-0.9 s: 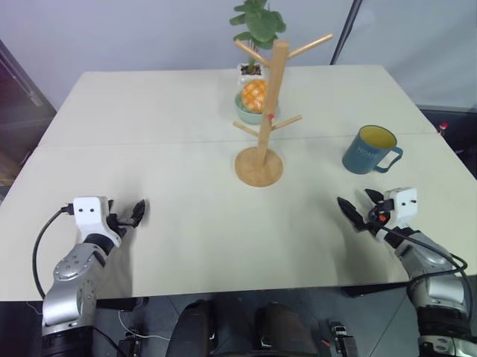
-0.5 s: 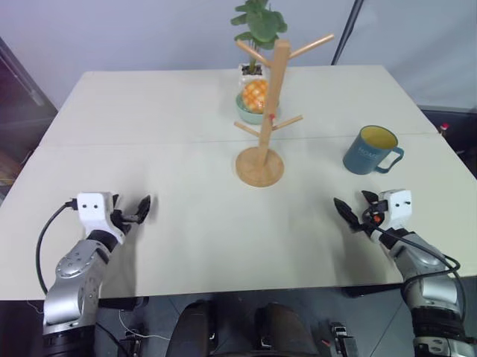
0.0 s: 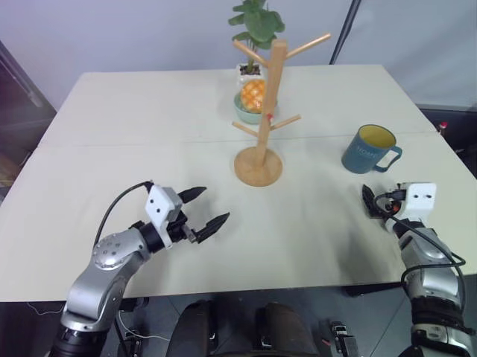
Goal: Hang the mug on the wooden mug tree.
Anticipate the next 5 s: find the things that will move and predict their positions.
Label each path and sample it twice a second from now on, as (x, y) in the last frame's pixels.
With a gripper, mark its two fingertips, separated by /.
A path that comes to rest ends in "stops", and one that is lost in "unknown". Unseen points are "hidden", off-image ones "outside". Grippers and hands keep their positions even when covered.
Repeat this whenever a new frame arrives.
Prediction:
blue HOME mug with yellow interior: (370, 150) (370, 150) (369, 148) (367, 153) (305, 165) (281, 161) (271, 152) (262, 144) (265, 144) stops
left gripper: (206, 187)/(230, 213) (218, 181)/(239, 210) (222, 181)/(243, 210) (222, 178)/(243, 209) (199, 168)/(221, 195) (189, 160)/(213, 187) (183, 155)/(208, 181) (178, 149)/(203, 175) (179, 149)/(204, 175) (154, 158)/(182, 175) (129, 168)/(160, 175)
right gripper: (364, 184)/(397, 184) (379, 170)/(409, 170) (378, 163)/(401, 161) (383, 160)/(393, 157) (321, 151)/(325, 146) (297, 142)/(301, 135) (288, 132)/(291, 125) (279, 123)/(282, 115) (280, 129)/(290, 103) (307, 145)/(326, 123) (333, 158)/(358, 149)

